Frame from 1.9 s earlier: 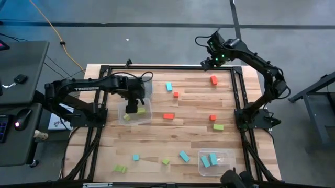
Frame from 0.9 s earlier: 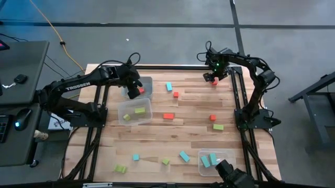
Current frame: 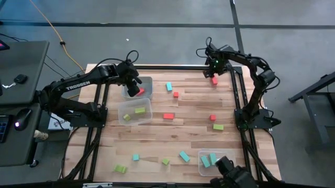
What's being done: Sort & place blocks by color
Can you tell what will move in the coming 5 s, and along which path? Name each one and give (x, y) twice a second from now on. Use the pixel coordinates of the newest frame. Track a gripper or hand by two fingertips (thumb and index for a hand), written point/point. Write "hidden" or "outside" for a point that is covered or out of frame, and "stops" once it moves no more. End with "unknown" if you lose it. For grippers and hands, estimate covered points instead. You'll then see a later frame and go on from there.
human hand: outside outside outside outside outside outside outside outside outside (226, 169)/(235, 161) (230, 160)/(240, 152)
robot's right gripper: (212, 78)/(219, 76) (213, 81)/(219, 79) (213, 82)/(219, 80) (213, 83)/(219, 80) (212, 79)/(217, 77) (213, 78)/(218, 75) (214, 79)/(220, 76) (213, 81)/(218, 78) (211, 73)/(217, 71) (209, 48)/(215, 46) (213, 41)/(218, 39)

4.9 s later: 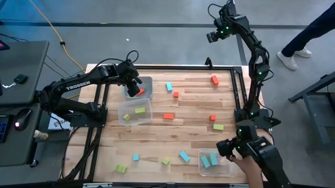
human hand: (230, 158)/(240, 150) (230, 167)/(239, 160) (229, 177)/(237, 169) (228, 182)/(236, 175) (227, 183)/(235, 175) (225, 182)/(234, 175) (225, 182)/(234, 175) (223, 179)/(233, 170) outside outside outside
robot's right gripper: (212, 40)/(218, 38) (212, 57)/(217, 55) (211, 70)/(216, 68) (216, 82)/(221, 80) (214, 81)/(219, 79) (213, 81)/(218, 79) (213, 80)/(218, 78) (208, 70)/(213, 67) (205, 59)/(209, 56) (193, 64)/(196, 61) (184, 76)/(186, 72)

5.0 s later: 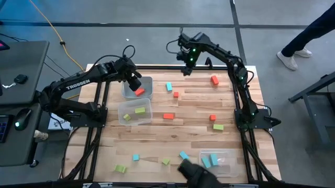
small red cube: (176, 95) (176, 95) (176, 95) hidden hidden hidden hidden (149, 76) (142, 79) hidden hidden
robot's left gripper: (133, 73)/(137, 77) (133, 73)/(137, 77) (133, 73)/(136, 78) (133, 73)/(136, 78) (133, 73)/(136, 78) (133, 73)/(136, 78) (133, 73)/(136, 78) (125, 73)/(129, 78) (122, 71)/(126, 75) stops
robot's right gripper: (184, 76)/(186, 72) (178, 87)/(178, 81) (175, 93)/(175, 87) (175, 96)/(175, 91) (177, 98)/(177, 92) (176, 96)/(176, 93) (168, 92)/(169, 90) (147, 77)/(148, 75) (141, 81)/(142, 78) (144, 88)/(145, 86) (144, 90)/(146, 87)

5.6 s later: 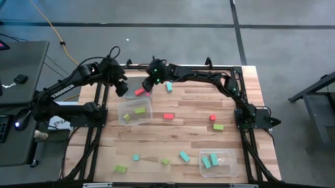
robot's left gripper: (124, 80)/(127, 84) (123, 94)/(126, 99) (123, 108)/(126, 112) (121, 125)/(123, 130) (123, 131)/(124, 137) (123, 126)/(124, 132) (122, 121)/(123, 127) (123, 119)/(125, 125) (126, 101)/(129, 107) (129, 88)/(132, 94) (128, 83)/(131, 89)
robot's right gripper: (142, 83)/(145, 80) (145, 68)/(149, 65) (150, 64)/(154, 61) (154, 66)/(157, 63) (155, 67)/(158, 64) (155, 68)/(159, 65) (156, 69)/(160, 65) (158, 70)/(161, 67) (160, 70)/(166, 66) (165, 69)/(172, 68) (163, 79)/(170, 78)

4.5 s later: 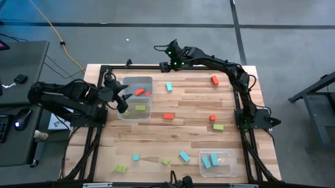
robot's left gripper: (129, 88)/(132, 93) (128, 83)/(131, 89) (127, 81)/(130, 87) stops
robot's right gripper: (165, 70)/(172, 69) (163, 80)/(171, 78) (165, 86)/(172, 85) (167, 87)/(173, 86) (166, 87)/(172, 86) (168, 88)/(173, 87) (169, 89)/(174, 89) (173, 89)/(175, 89) (171, 84)/(174, 83) (181, 80)/(184, 78) (192, 87)/(195, 85)

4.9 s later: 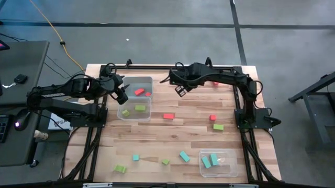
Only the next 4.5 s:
blue rectangular block: hidden hidden (214, 111) (219, 132) hidden hidden (208, 156) stops
robot's right gripper: (190, 85)/(192, 83) (203, 98)/(206, 96) (214, 118)/(217, 117) (222, 139)/(225, 137) (221, 159)/(223, 156) (218, 164)/(220, 161) (215, 161)/(218, 158) (215, 162)/(218, 158) stops

